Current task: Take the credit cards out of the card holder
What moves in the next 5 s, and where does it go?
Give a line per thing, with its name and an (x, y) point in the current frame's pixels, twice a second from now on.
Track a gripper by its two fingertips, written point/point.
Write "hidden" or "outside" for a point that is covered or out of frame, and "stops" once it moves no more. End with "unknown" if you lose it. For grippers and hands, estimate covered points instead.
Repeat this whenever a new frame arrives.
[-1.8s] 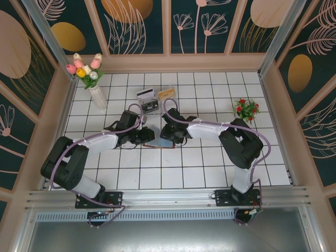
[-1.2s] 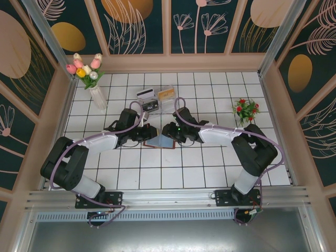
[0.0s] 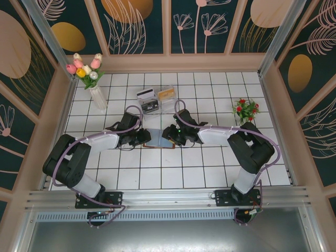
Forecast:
robot's left gripper: (147, 140)/(151, 138) (148, 140)/(152, 139) (148, 140)/(151, 139) (147, 141)/(152, 139) (149, 141)/(152, 140) (156, 136)/(157, 136) (161, 137)/(163, 136) stops
robot's right gripper: (163, 135)/(168, 137) (163, 134)/(168, 137) (163, 136)/(169, 139) (163, 136)/(169, 139) (163, 136)/(168, 138) (163, 135)/(168, 137) (164, 129)/(169, 133) (164, 128)/(169, 131) (164, 131)/(170, 135) stops

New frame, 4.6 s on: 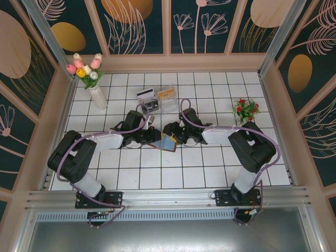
robot's left gripper: (162, 139)/(164, 138) (161, 140)/(163, 139) (158, 141)/(161, 140) (155, 139)/(159, 138) (153, 129)/(155, 128) (155, 135)/(155, 135) (153, 139)/(154, 139) stops
robot's right gripper: (163, 131)/(170, 135) (163, 131)/(169, 134) (167, 133)/(172, 136) (172, 131)/(178, 134) (164, 123)/(170, 126) (161, 132)/(165, 134) (161, 136)/(164, 137) (160, 136)/(163, 138) (160, 137)/(161, 138) (163, 137)/(164, 137) (164, 136)/(166, 137)

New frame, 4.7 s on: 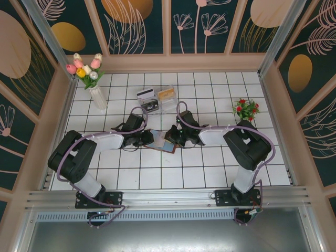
pale pink credit card: (161, 140) (161, 140) (163, 139) (169, 128) (171, 117) (171, 110) (171, 104) (165, 100) (155, 96) (145, 92) (142, 91)
robot's left gripper: (151, 140)/(153, 140) (152, 141)/(153, 140) (151, 141)/(153, 140) (153, 128)/(161, 125) (158, 118)/(165, 113) (164, 113)/(165, 110) (166, 112)/(166, 112) (154, 95)/(154, 95) (148, 89)/(148, 89) (141, 94)/(141, 94) (145, 88)/(145, 88)
robot's right gripper: (165, 136)/(165, 137) (163, 136)/(166, 138) (164, 137)/(164, 137) (174, 124)/(174, 125) (175, 111)/(176, 111) (176, 104)/(176, 105) (176, 105)/(176, 105) (185, 103)/(191, 110) (188, 108)/(199, 116) (188, 108)/(198, 117) (186, 109)/(197, 118)

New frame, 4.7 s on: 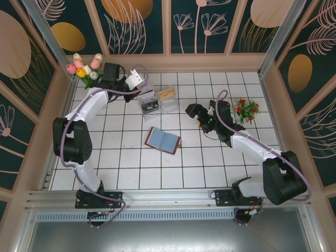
pale pink credit card: (141, 90) (143, 92) (146, 93) stops
robot's left gripper: (142, 90)/(142, 91) (145, 91)/(145, 91) (143, 93)/(143, 93) (143, 94)/(143, 94) (142, 92)/(143, 92) (142, 91)/(143, 91) (143, 93)/(143, 93) (142, 91)/(143, 94) (135, 77)/(141, 85) (107, 87)/(125, 86) (86, 117)/(104, 109)
robot's right gripper: (187, 108)/(197, 118) (186, 109)/(197, 118) (186, 109)/(197, 118) (186, 109)/(196, 118) (185, 109)/(196, 119) (185, 110)/(195, 119) (184, 109)/(194, 118) (183, 109)/(194, 118) (183, 107)/(194, 116) (193, 97)/(208, 103) (208, 108)/(228, 109)

